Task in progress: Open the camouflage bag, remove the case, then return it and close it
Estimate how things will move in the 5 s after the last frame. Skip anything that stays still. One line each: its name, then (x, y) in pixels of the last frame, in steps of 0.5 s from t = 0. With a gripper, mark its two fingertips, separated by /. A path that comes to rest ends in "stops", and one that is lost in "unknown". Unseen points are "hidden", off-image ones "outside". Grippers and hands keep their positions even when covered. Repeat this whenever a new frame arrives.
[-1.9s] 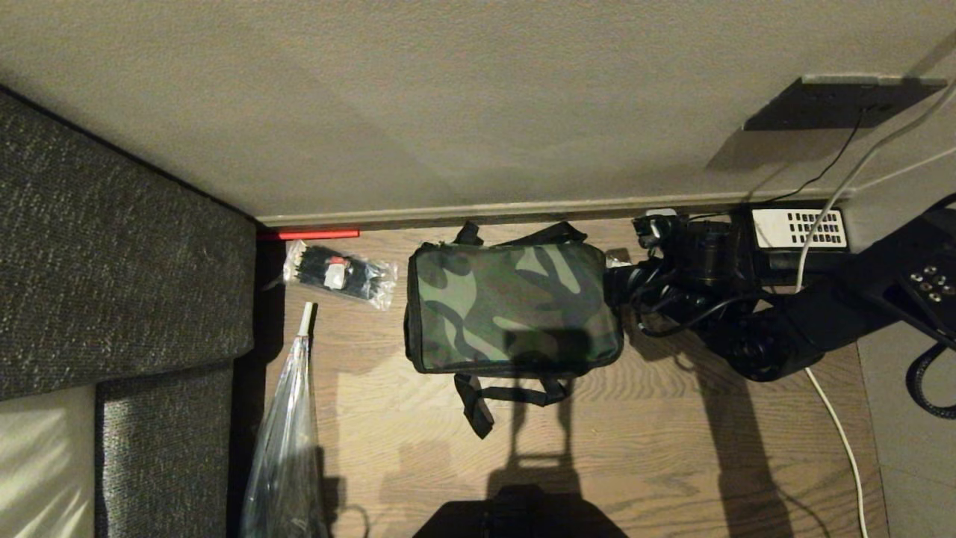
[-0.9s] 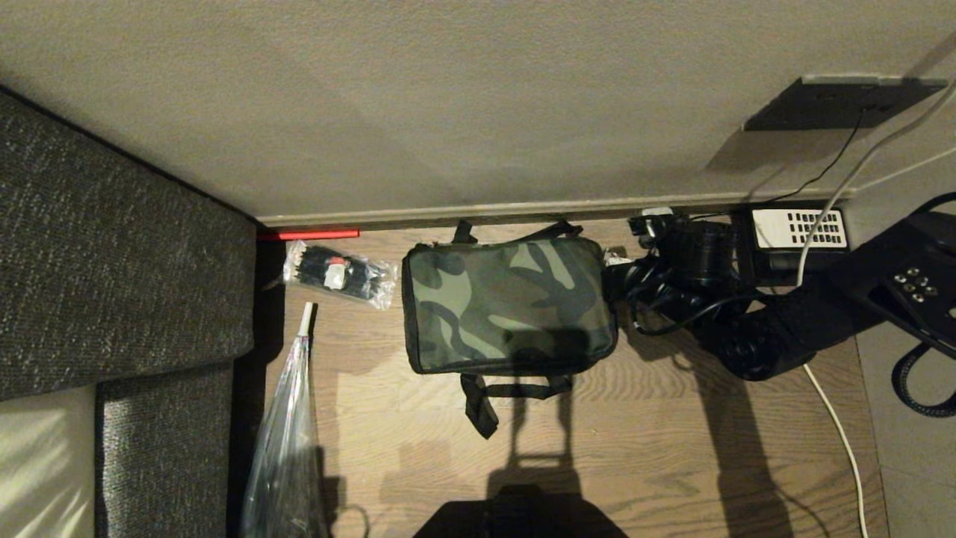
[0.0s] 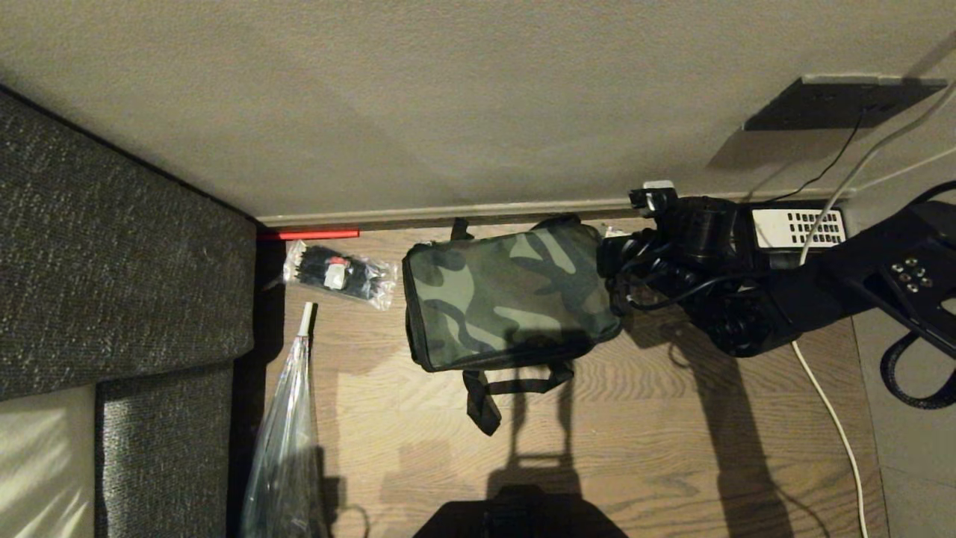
robot's right gripper: (604, 235)/(605, 235) (604, 252)/(606, 252) (598, 262)/(612, 260) (586, 290)/(625, 286) (582, 318)/(628, 320) (598, 314)/(647, 323) (571, 323)/(620, 342) (546, 319)/(593, 337) (536, 312)/(582, 338) (533, 280)/(569, 323) (538, 258)/(571, 306)

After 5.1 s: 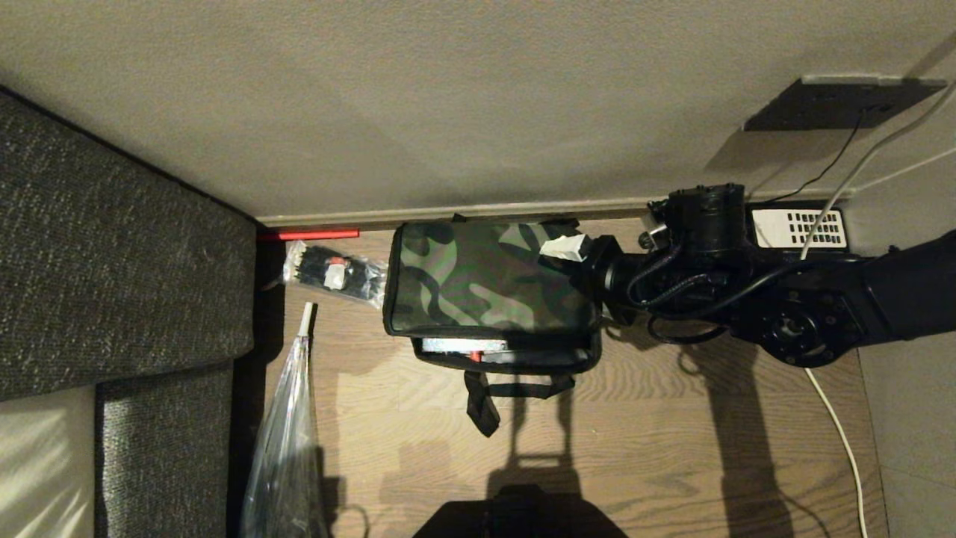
camouflage bag with red lining: (494, 297) (496, 294) (500, 290) (500, 266) (501, 257) stops
robot's right gripper: (539, 251)/(572, 299) (546, 201)/(577, 251) (554, 166)/(584, 209) (560, 155)/(592, 197) (558, 156)/(595, 183) (555, 159)/(596, 175) (560, 189)/(603, 204) (584, 271)/(631, 283) (665, 363)/(682, 362) (834, 483)/(836, 483) outside

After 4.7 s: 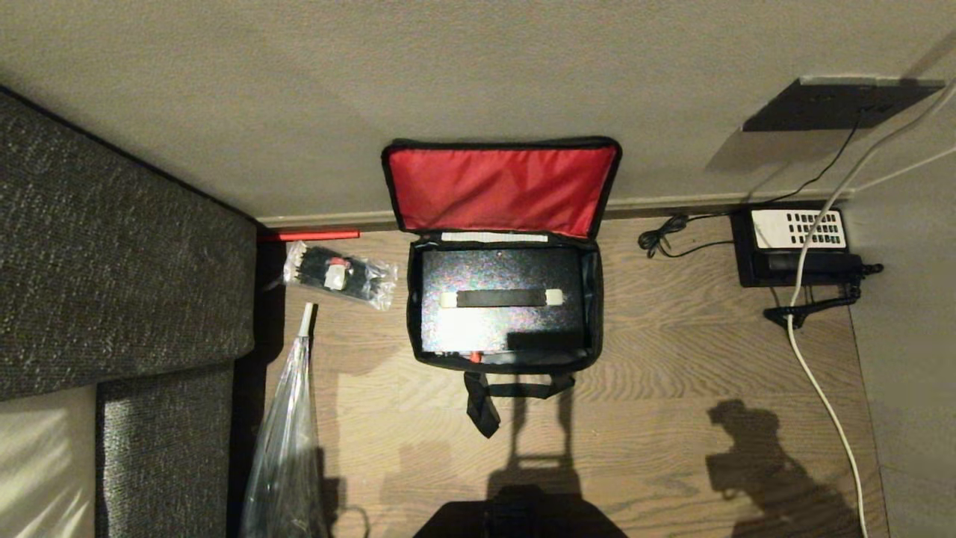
camouflage bag with red lining: (502, 256) (502, 256) (502, 256) (502, 256) (502, 256) (502, 256) (502, 256) (502, 260) (502, 264) (502, 267) (501, 275)

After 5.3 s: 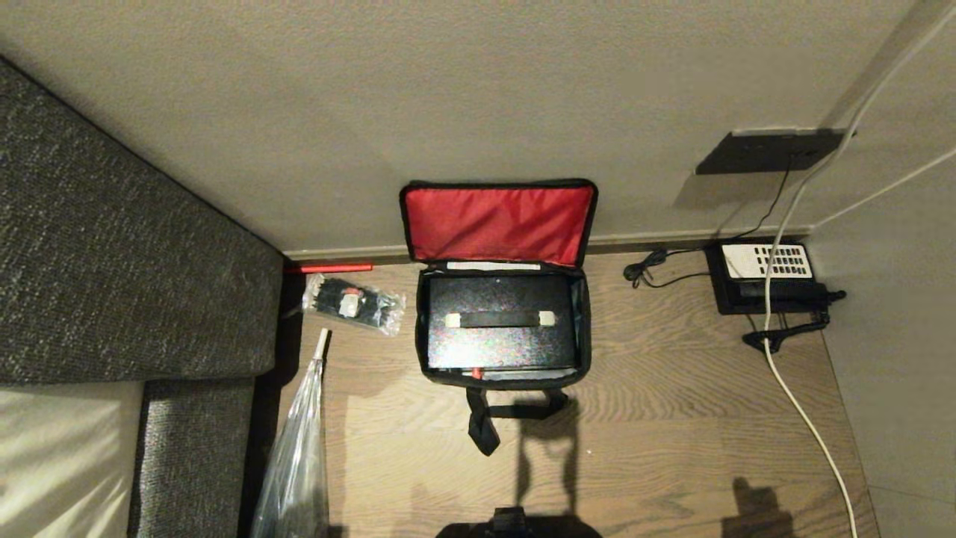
camouflage bag with red lining: (500, 285) (500, 284) (499, 266) (499, 262) stops
robot's right gripper: outside outside outside outside outside outside outside (754, 339)/(755, 338) (554, 340)/(573, 318) (524, 373)/(548, 325) (517, 335)/(535, 283)

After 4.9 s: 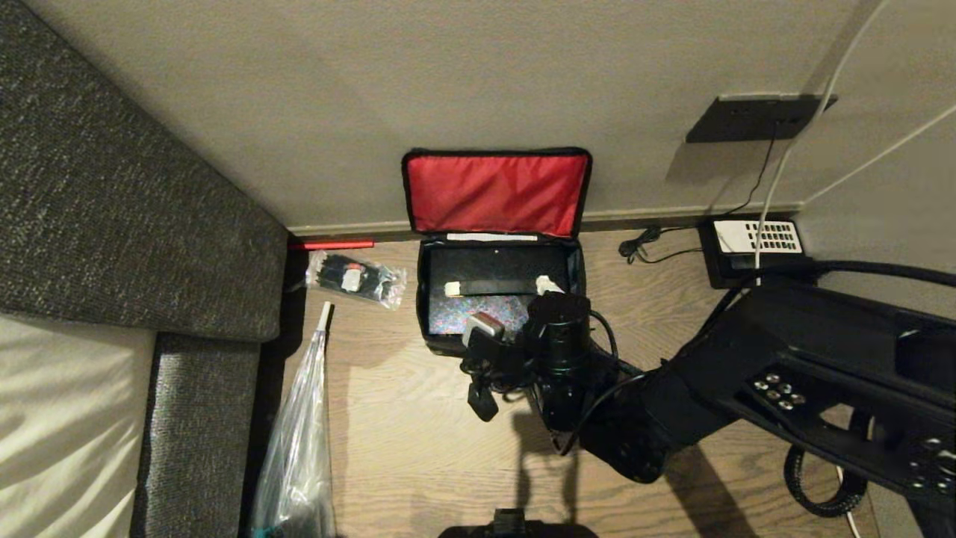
robot's right gripper: (519, 338)/(536, 285) (507, 338)/(524, 287) (507, 316)/(522, 268) (507, 317)/(520, 272) (502, 310)/(516, 266) (510, 313)/(525, 267) (496, 325)/(520, 272) (493, 318)/(520, 263) stops

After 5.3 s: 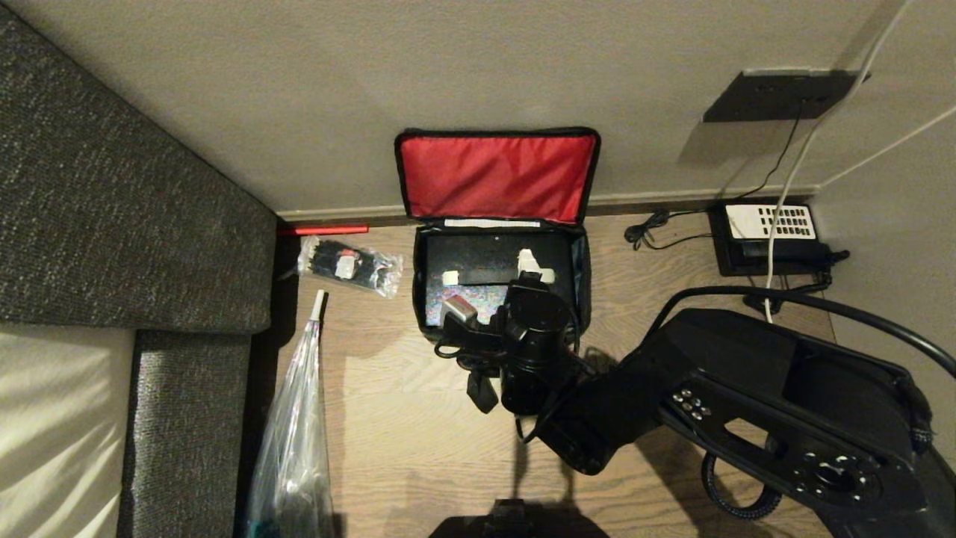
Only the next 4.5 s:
robot's right gripper: (504, 310)/(521, 258) (503, 306)/(519, 257) (498, 291)/(515, 246) (500, 286)/(512, 242) (500, 292)/(504, 247) (499, 292)/(503, 247) (489, 322)/(498, 274) (485, 327)/(499, 277) (487, 316)/(505, 264) (483, 317)/(499, 264)

